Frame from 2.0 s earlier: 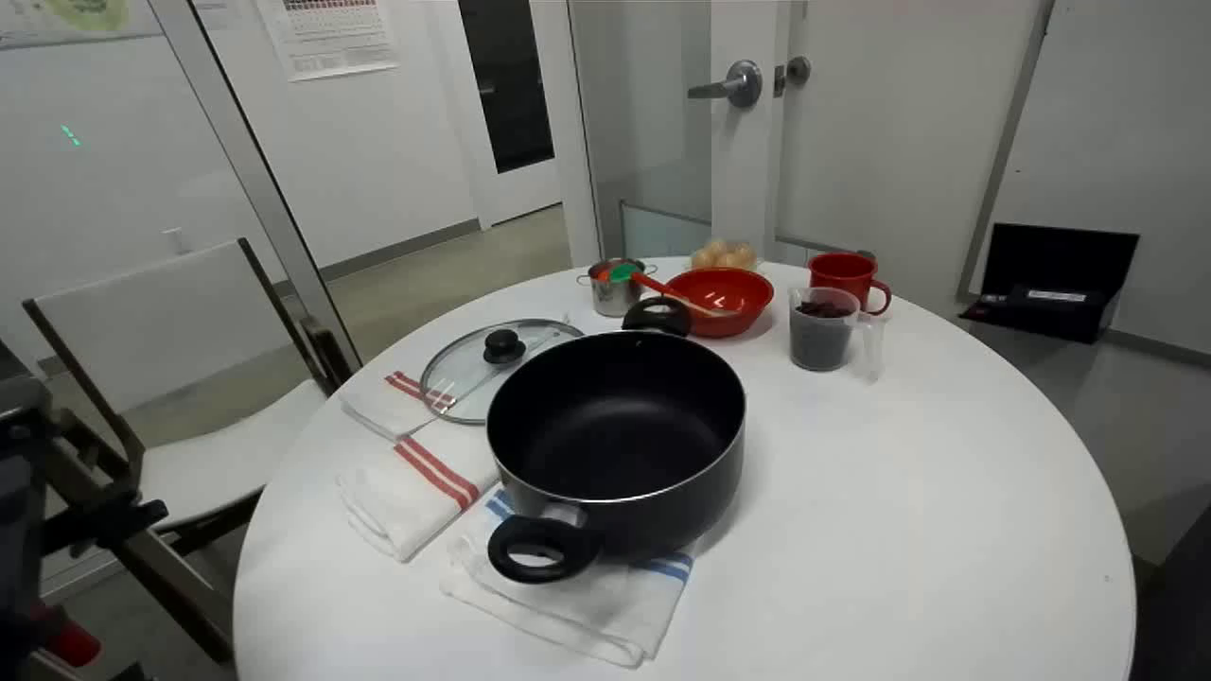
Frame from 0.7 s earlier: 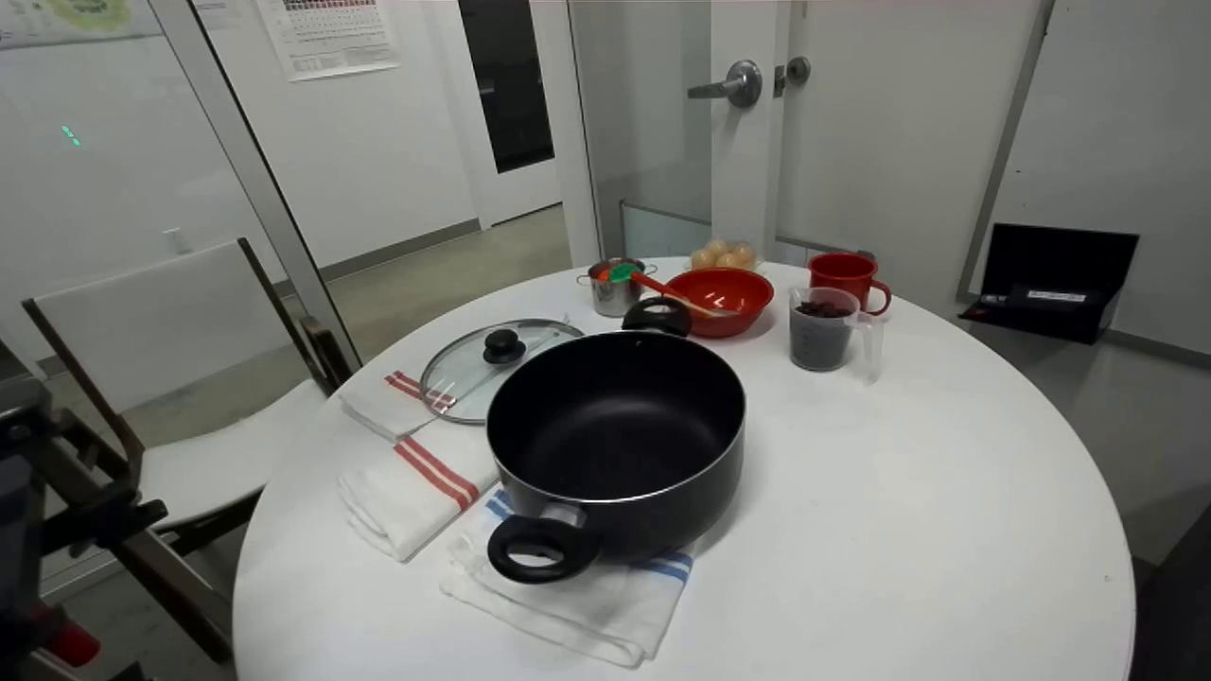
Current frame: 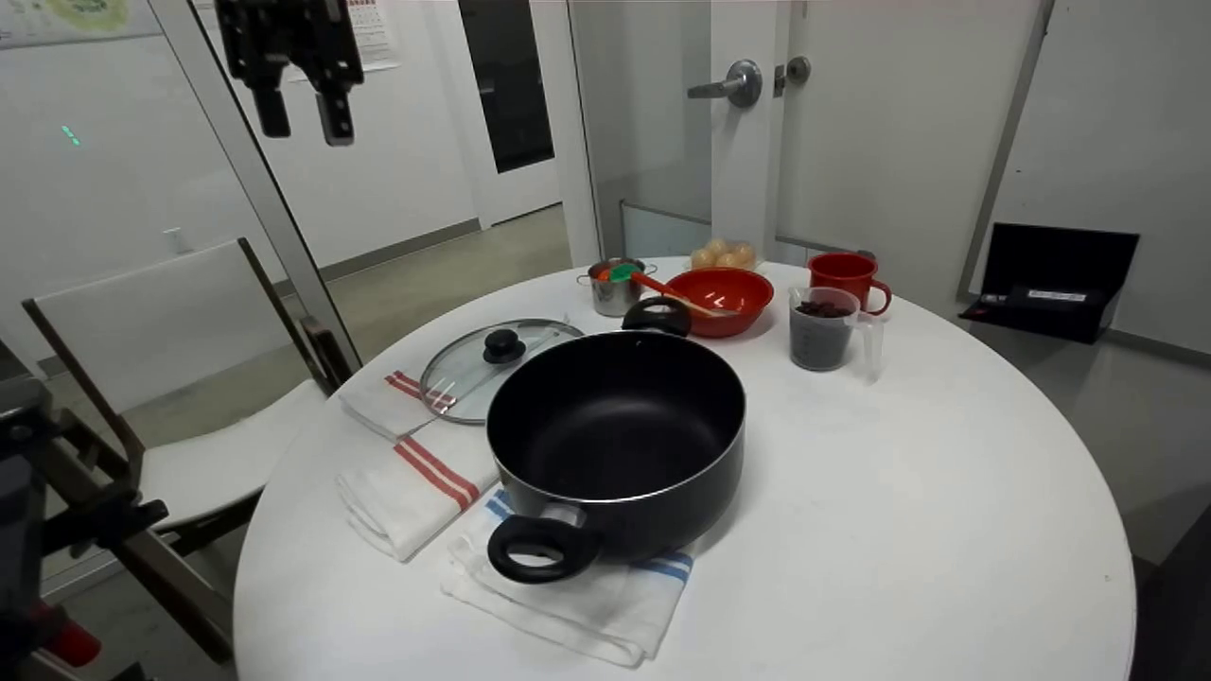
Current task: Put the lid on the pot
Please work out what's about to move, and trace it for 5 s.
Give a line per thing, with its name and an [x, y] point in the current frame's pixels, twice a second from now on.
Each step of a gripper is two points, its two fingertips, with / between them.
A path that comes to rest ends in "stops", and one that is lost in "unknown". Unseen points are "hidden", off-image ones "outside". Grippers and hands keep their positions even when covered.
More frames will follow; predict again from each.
glass lid with black knob: [503, 371] [503, 371] [503, 371] [503, 371] [503, 371] [503, 371] [503, 371] [504, 359] [506, 334] [517, 291] [539, 269]
gripper: [343, 142]/[285, 135] [445, 229]/[383, 226] [491, 276]/[431, 273] [514, 305]/[455, 301] [518, 336]/[460, 331] [521, 347]/[464, 343] [521, 347]/[483, 345] [520, 346]/[490, 344] [521, 321]/[491, 319] [529, 265]/[496, 265] [554, 233]/[520, 233]

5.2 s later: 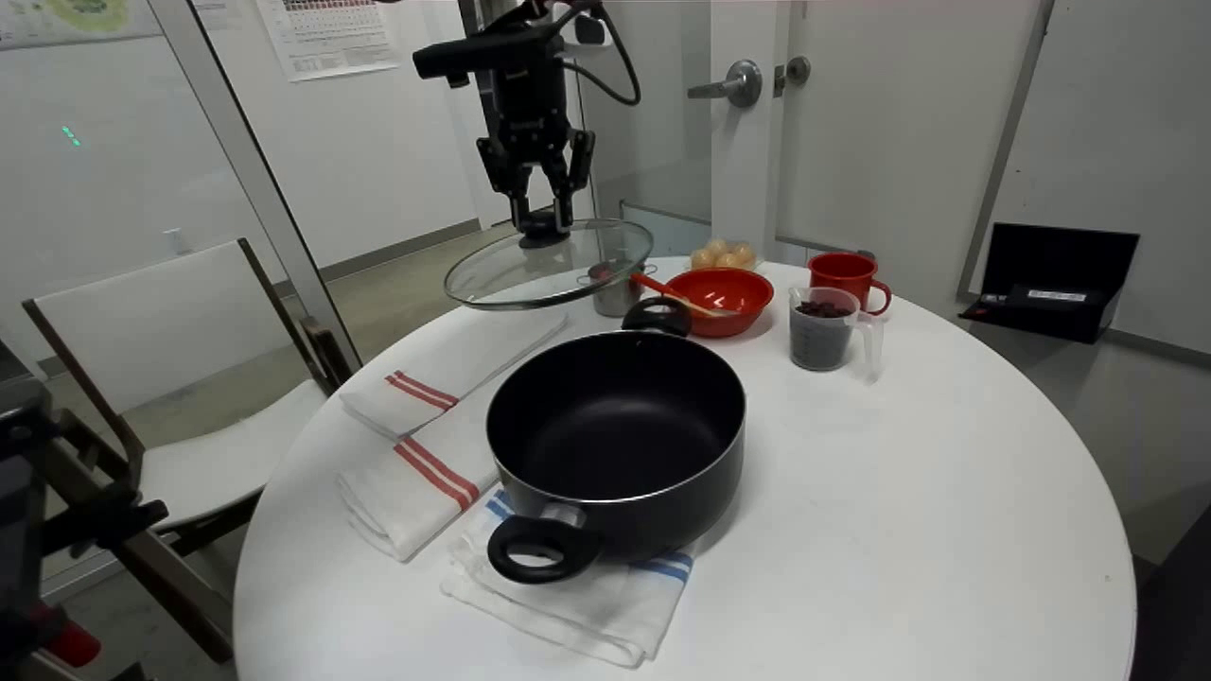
glass lid with black knob: [549, 263] [557, 287] [563, 314] [581, 342] [600, 360] [621, 376] [634, 387] [632, 392] [628, 396] [622, 402] [616, 407]
gripper: [563, 232]/[529, 233] [572, 241]/[537, 237] [575, 275]/[542, 264] [594, 305]/[562, 290] [607, 327]/[576, 311] [635, 341]/[603, 324] [648, 356]/[616, 339] [644, 361]/[612, 343] [637, 366]/[607, 347] [625, 372]/[596, 351] [623, 376]/[596, 353]

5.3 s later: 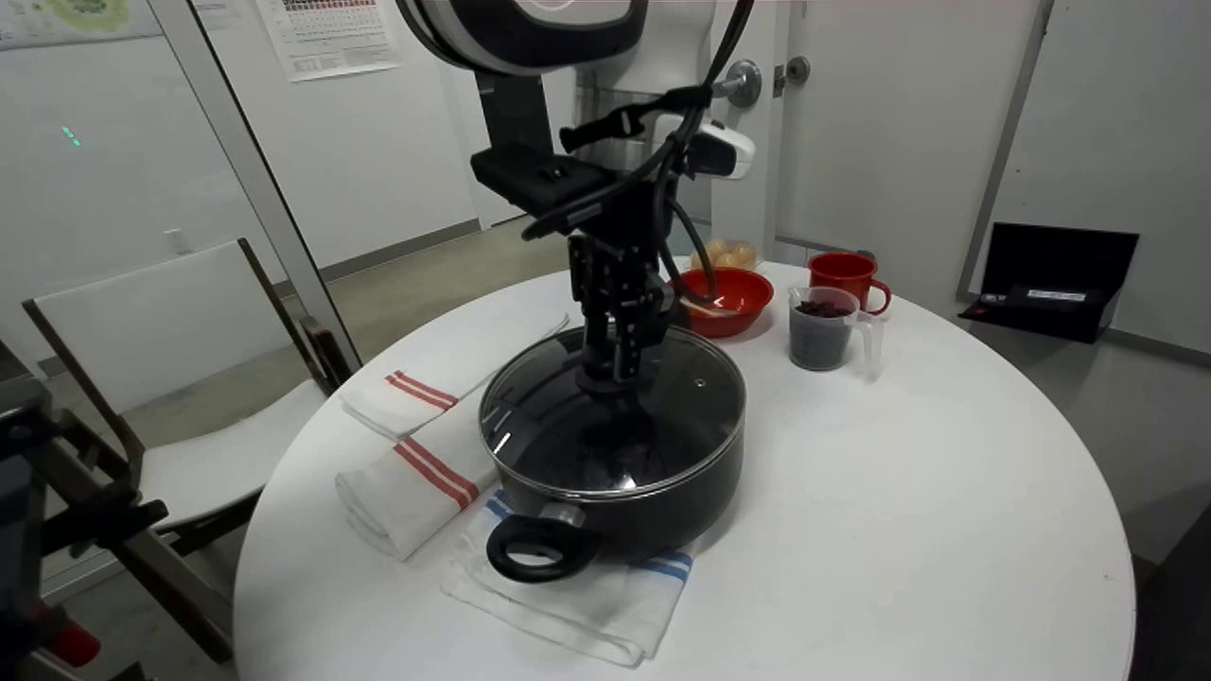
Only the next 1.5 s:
gripper: [623, 381]/[596, 357] [624, 385]/[598, 360] [629, 382]/[592, 349] [639, 367]/[588, 325]

